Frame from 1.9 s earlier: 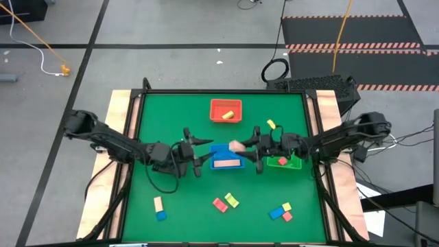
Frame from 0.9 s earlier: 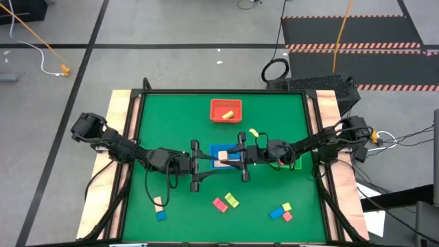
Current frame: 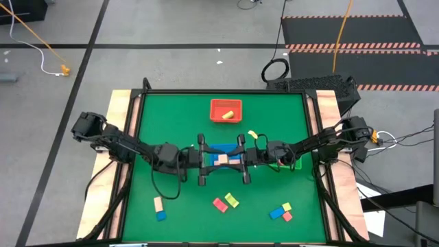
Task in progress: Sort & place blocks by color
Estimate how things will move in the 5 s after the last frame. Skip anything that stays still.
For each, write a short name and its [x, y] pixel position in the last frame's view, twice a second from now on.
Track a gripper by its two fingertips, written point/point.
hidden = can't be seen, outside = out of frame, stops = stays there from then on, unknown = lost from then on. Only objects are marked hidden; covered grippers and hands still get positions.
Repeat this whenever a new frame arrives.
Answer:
robot's left gripper: [226, 153]/[226, 165] [226, 156]/[226, 163] [225, 153]/[226, 160] [222, 148]/[224, 155] [225, 150]/[226, 156] [225, 147]/[228, 158] [227, 145]/[231, 157] [221, 158]/[222, 172] [216, 174]/[215, 188] [215, 178]/[213, 192] [214, 178]/[213, 192]
robot's right gripper: [221, 162]/[220, 157] [221, 166]/[220, 156] [228, 163]/[229, 149] [238, 156]/[243, 148] [236, 159]/[240, 154] [242, 176]/[245, 168] [242, 193]/[245, 182] [236, 208]/[237, 194] [230, 208]/[233, 193] [230, 203]/[234, 189] [233, 198]/[235, 194]

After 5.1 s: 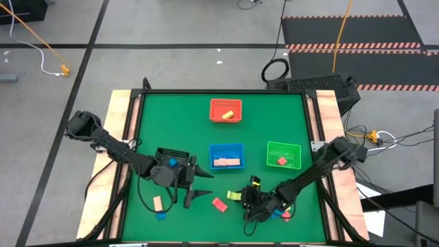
yellow arch block: [234, 196] [230, 181] [225, 171] [222, 168] [223, 158] [223, 131] [223, 119] [222, 115] [218, 109] stops
robot's left gripper: [214, 178]/[212, 192] [215, 169]/[215, 184] [219, 164]/[219, 178] [221, 159]/[220, 172] [222, 157]/[222, 164] [219, 124]/[221, 130] [219, 114]/[222, 118] [221, 113]/[224, 119] [223, 113]/[228, 121] [228, 131]/[231, 141] [225, 148]/[225, 159]
robot's right gripper: [234, 198]/[235, 193] [231, 183]/[231, 177] [225, 174]/[225, 168] [222, 171]/[222, 166] [225, 169]/[227, 156] [248, 163]/[253, 149] [259, 177]/[264, 166] [255, 180]/[260, 171] [267, 195]/[270, 185] [274, 206]/[273, 192] [276, 220]/[272, 206]

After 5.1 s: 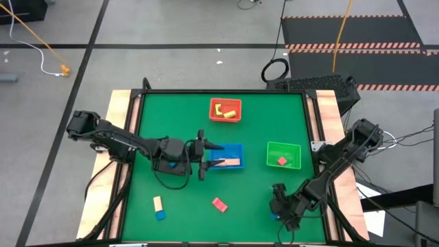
blue rectangular block: [276, 213] [276, 213] [260, 208] [242, 195] [231, 174] [227, 165] [226, 162] [226, 162] [225, 158] hidden hidden
robot's left gripper: [224, 149]/[225, 161] [222, 163]/[221, 176] [221, 165]/[220, 177] [220, 163]/[219, 175] [223, 161]/[222, 173] [224, 159]/[223, 172] [228, 157]/[227, 170] [230, 160]/[230, 167] [229, 155]/[230, 162] [195, 149]/[197, 155] [178, 149]/[181, 153]
robot's right gripper: [276, 219]/[272, 205] [276, 216]/[272, 207] [269, 215]/[267, 210] [240, 201]/[239, 195] [229, 175]/[229, 169] [226, 168]/[226, 162] [224, 164]/[224, 158] [224, 166]/[225, 158] [245, 172]/[246, 158] [265, 188]/[269, 178] [272, 195]/[281, 189]

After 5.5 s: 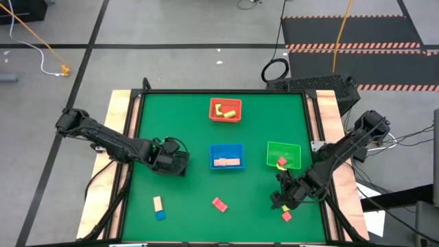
small yellow block: [286, 207] hidden hidden hidden [258, 186] [235, 175] [224, 164] [220, 156] [220, 157] [221, 143] [220, 126]
robot's left gripper: [173, 152]/[179, 158] [172, 154]/[180, 162] [173, 154]/[179, 161] [179, 155]/[185, 162] [206, 161]/[205, 172] [214, 164]/[213, 176] [217, 157]/[216, 173] [222, 151]/[222, 170] [225, 152]/[225, 160] [224, 148]/[226, 156] [221, 118]/[224, 124]
robot's right gripper: [275, 200]/[285, 195] [279, 205]/[290, 200] [283, 207]/[291, 203] [282, 205]/[286, 203] [257, 189]/[258, 185] [234, 177]/[233, 173] [223, 165]/[222, 161] [219, 158]/[218, 155] [219, 158]/[218, 155] [226, 161]/[223, 153] [245, 165]/[248, 156]

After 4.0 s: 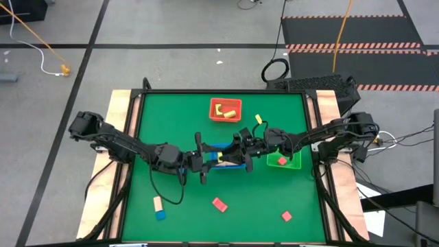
small yellow block: [220, 157] [221, 143] [220, 126] [218, 110] [218, 106] [219, 104] hidden [219, 115] stops
robot's left gripper: [225, 152]/[225, 160] [224, 148]/[226, 156] [221, 118]/[224, 124] [219, 108]/[222, 113] [218, 106]/[221, 111] [223, 105]/[227, 110] [225, 107]/[229, 113] [226, 106]/[231, 114] [228, 120]/[232, 130] [229, 128]/[232, 139] [229, 129]/[231, 140]
robot's right gripper: [219, 158]/[218, 155] [226, 161]/[223, 153] [245, 165]/[248, 156] [251, 174]/[255, 165] [248, 175]/[250, 167] [249, 176]/[249, 166] [251, 178]/[253, 168] [261, 192]/[263, 182] [273, 208]/[283, 204] [278, 219]/[289, 215] [281, 219]/[289, 211]

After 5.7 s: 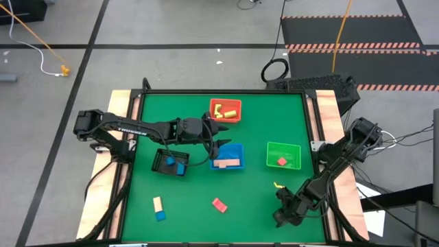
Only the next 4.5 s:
red cube: hidden [269, 207] [260, 200] [260, 201] [259, 201] [259, 203] [260, 197] [270, 176] [282, 155] [278, 157]
robot's left gripper: [229, 129]/[231, 140] [229, 129]/[231, 140] [228, 130]/[230, 140] [228, 130]/[230, 141] [225, 132]/[227, 142] [224, 132]/[226, 143] [224, 133]/[226, 144] [227, 143]/[229, 154] [216, 163]/[217, 173] [179, 190]/[178, 201]
robot's right gripper: [281, 207]/[285, 205] [273, 201]/[273, 201] [261, 197]/[261, 196] [259, 200]/[260, 192] [257, 203]/[257, 194] [255, 207]/[255, 198] [255, 204]/[255, 199] [265, 162]/[267, 157] [280, 154]/[284, 150] [275, 157]/[281, 151]

